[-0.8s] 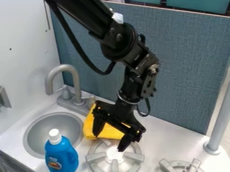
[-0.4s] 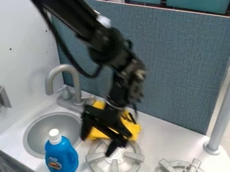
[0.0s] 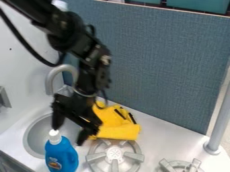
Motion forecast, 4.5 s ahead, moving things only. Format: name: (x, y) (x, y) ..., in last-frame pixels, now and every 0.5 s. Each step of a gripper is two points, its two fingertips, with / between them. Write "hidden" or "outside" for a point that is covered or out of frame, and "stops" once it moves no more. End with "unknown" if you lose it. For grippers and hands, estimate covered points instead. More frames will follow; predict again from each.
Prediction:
blue detergent bottle: (61, 154) (61, 154) (61, 154) (66, 152) (88, 145) (111, 137) (134, 130) (149, 132) (165, 134) (168, 137)
black robot gripper: (55, 129)/(79, 145) (42, 127)/(65, 141) (40, 131)/(63, 143) (46, 133)/(68, 144) (72, 126)/(91, 135) (97, 119)/(113, 126) (123, 112)/(135, 116) (142, 114)/(155, 119) (160, 116)/(174, 121) (162, 121)/(179, 128)

